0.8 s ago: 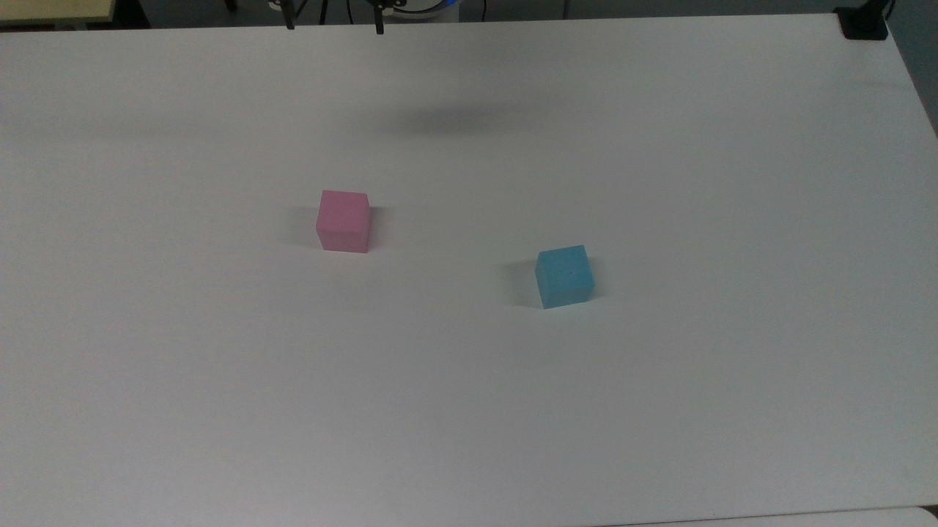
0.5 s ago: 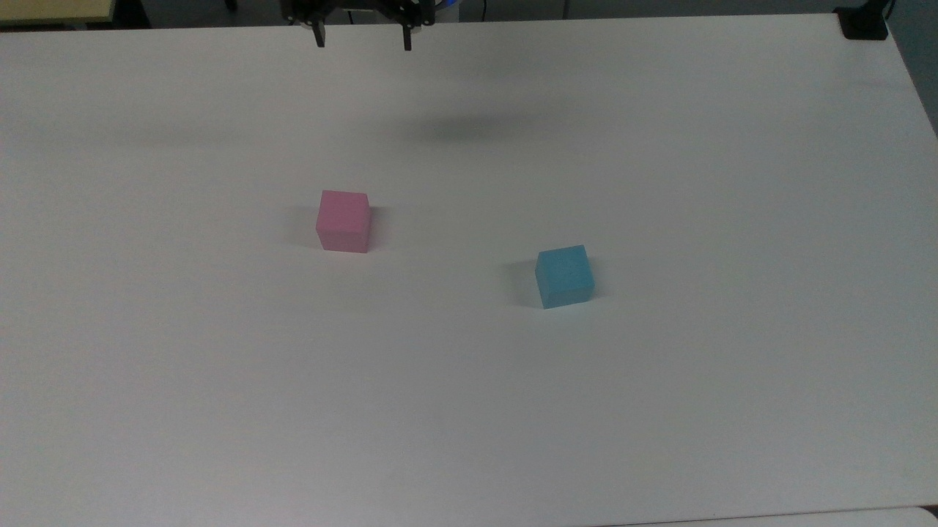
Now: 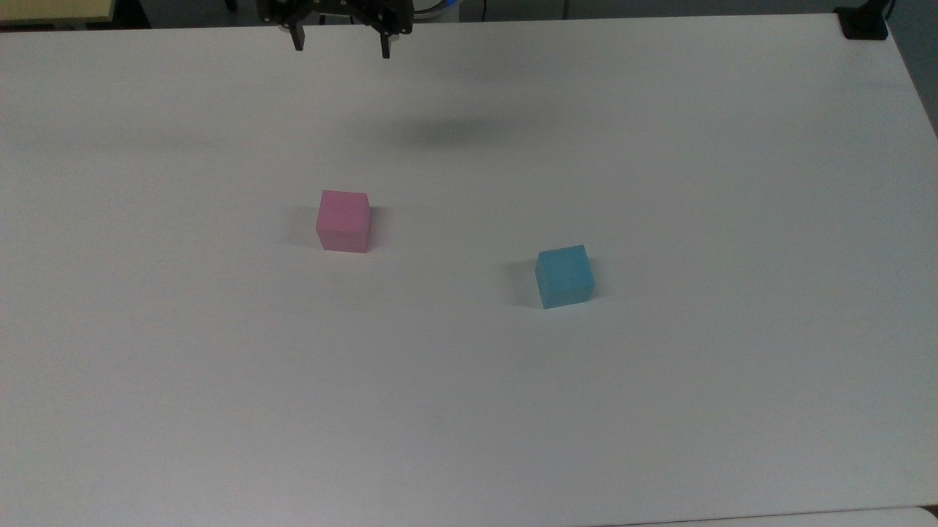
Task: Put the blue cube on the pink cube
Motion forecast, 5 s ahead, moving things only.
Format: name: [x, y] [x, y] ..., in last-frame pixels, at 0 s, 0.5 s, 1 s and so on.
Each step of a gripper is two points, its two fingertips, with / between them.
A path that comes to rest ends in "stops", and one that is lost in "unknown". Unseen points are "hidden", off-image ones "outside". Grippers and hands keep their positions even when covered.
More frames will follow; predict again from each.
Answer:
blue cube: [564, 277] [564, 277] [564, 277] [564, 277] [564, 277] [568, 275] [567, 254] [422, 177] [352, 188] [326, 198] [325, 199]
gripper: [304, 42]/[383, 50] [294, 52]/[374, 60] [322, 89]/[402, 94] [495, 224]/[568, 217] [541, 271]/[606, 263] [543, 285]/[600, 279] [543, 261]/[591, 259] [396, 154]/[448, 159] [327, 184]/[374, 191] [306, 198]/[351, 203] [304, 202]/[348, 207]

